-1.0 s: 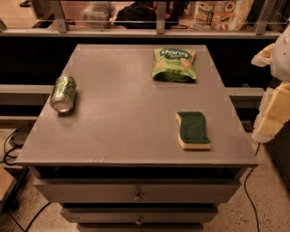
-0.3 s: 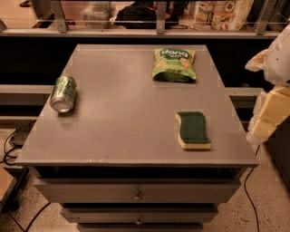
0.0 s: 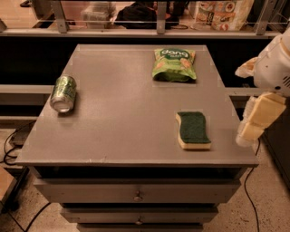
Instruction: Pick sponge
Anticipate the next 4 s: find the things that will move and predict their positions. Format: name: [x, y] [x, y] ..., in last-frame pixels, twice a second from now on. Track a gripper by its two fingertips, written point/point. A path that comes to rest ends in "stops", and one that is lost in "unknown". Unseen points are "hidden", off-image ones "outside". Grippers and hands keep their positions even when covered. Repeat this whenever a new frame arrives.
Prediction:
green and yellow sponge: [193, 130] [193, 130] [193, 130] [193, 130] [193, 130] [193, 127] [193, 124] [194, 111] [195, 79]
robot gripper: [242, 142]/[237, 73] [224, 143]/[220, 77] [211, 143]/[206, 80] [197, 147]/[192, 85] [189, 154]/[187, 97] [188, 148]/[187, 99] [188, 141]/[188, 102] [188, 127]/[188, 92] [191, 97]/[188, 56]

